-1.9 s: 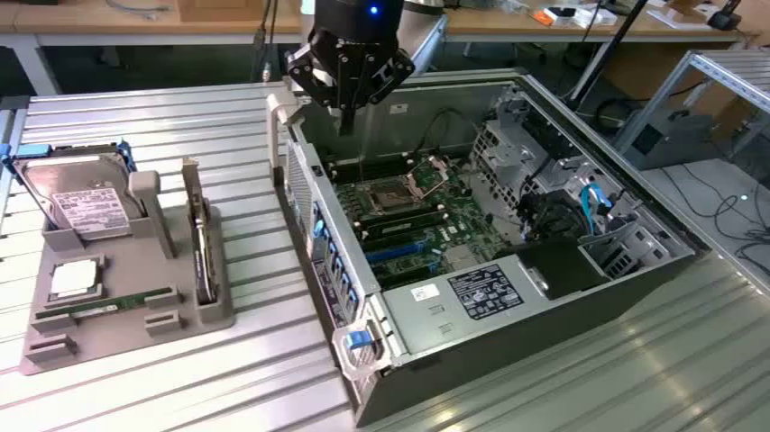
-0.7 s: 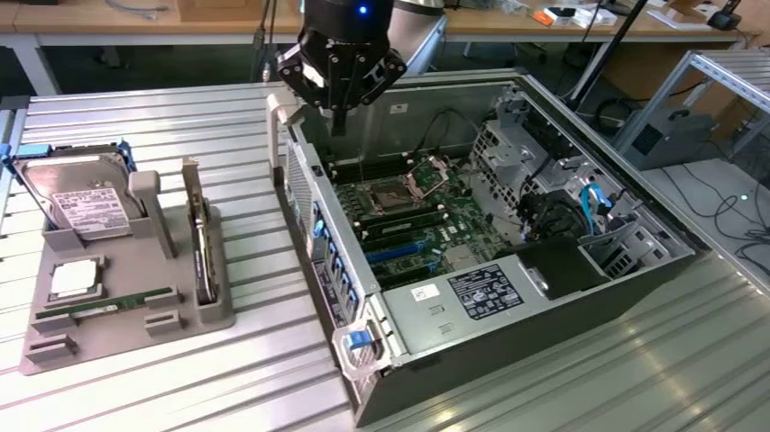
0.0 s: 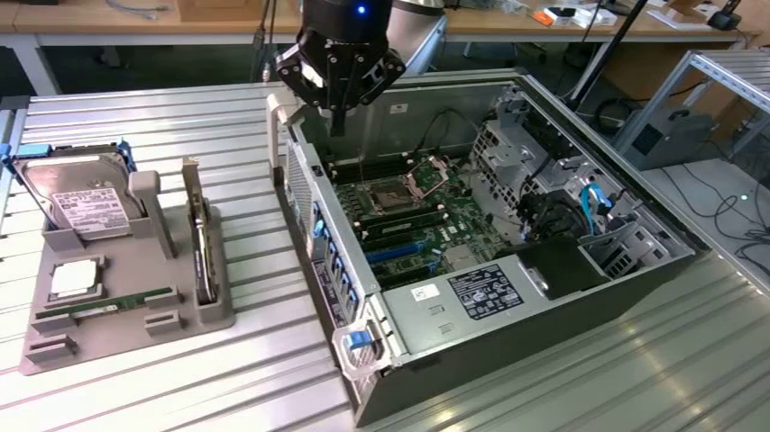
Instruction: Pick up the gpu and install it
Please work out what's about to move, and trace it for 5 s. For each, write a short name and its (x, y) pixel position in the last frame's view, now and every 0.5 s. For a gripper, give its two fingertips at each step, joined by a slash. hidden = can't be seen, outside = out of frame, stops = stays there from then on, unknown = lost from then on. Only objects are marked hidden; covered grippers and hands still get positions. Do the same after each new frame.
gripper: (336, 133)/(333, 133) (328, 133)/(326, 134) (327, 134)/(324, 134) (325, 134)/(322, 134) (323, 134)/(321, 134) (321, 134)/(319, 134) (319, 134)/(317, 135) (317, 135)/(315, 135) (315, 135)/(313, 135) stops

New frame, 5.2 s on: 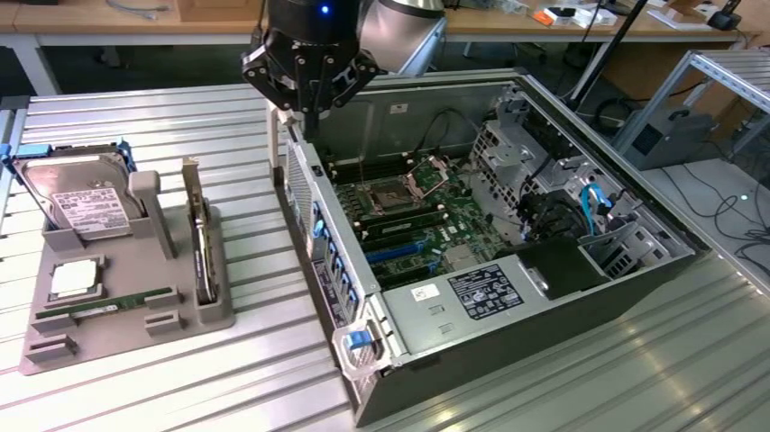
gripper: (311, 135)/(308, 136) (307, 136)/(304, 136) (302, 136)/(300, 137) (299, 137)/(296, 137) (295, 137)/(292, 137) (290, 138)/(287, 138) (285, 138)/(283, 139) (282, 139)/(280, 139) (276, 139)/(274, 140) (272, 140)/(269, 140) (268, 140)/(265, 141)

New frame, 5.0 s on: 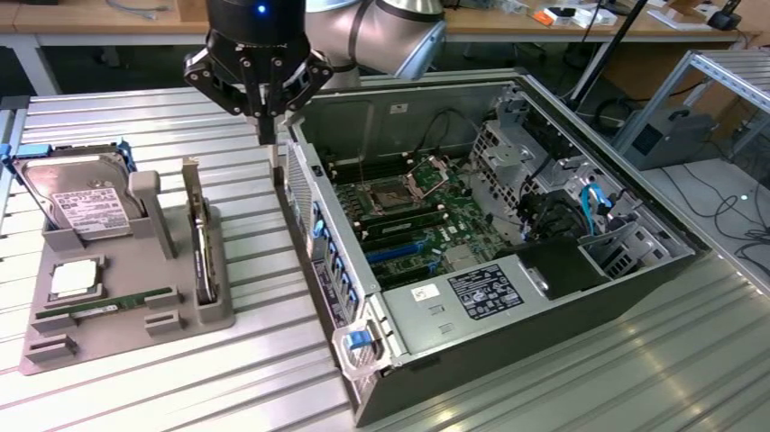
gripper: (268, 140)/(265, 141) (263, 141)/(260, 141) (258, 142)/(255, 142) (253, 142)/(250, 142) (248, 143)/(245, 143) (243, 143)/(241, 143) (240, 144)/(238, 144) (235, 144)/(233, 144) (231, 145)/(228, 145) (226, 145)/(223, 146) (222, 146)/(219, 146)

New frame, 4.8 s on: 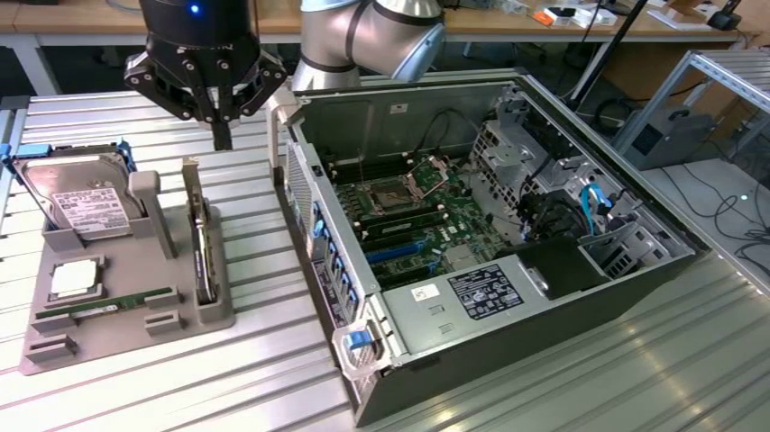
gripper: (224, 146)/(221, 146) (220, 146)/(218, 146) (217, 147)/(214, 147) (213, 147)/(210, 147) (208, 148)/(205, 148) (201, 148)/(198, 149) (194, 149)/(192, 149) (194, 149)/(191, 149) (195, 149)/(191, 149) (215, 146)/(169, 150) (215, 147)/(170, 150)

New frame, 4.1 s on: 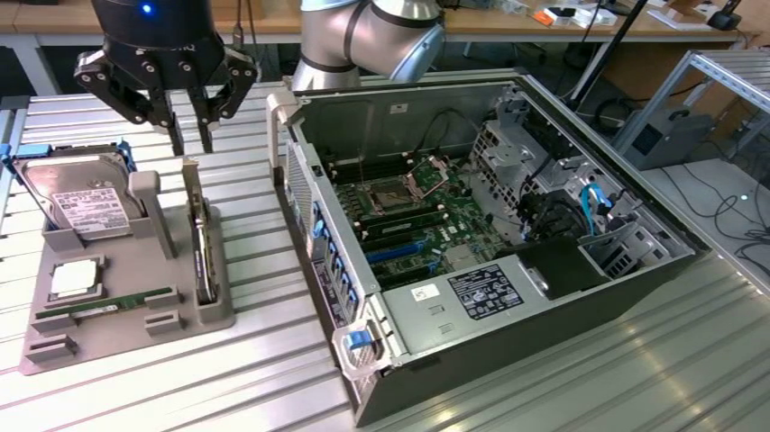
gripper: (198, 149)/(187, 150) (215, 146)/(169, 150) (215, 147)/(170, 151) (215, 148)/(170, 152) (215, 149)/(170, 153) (215, 151)/(171, 154) stops

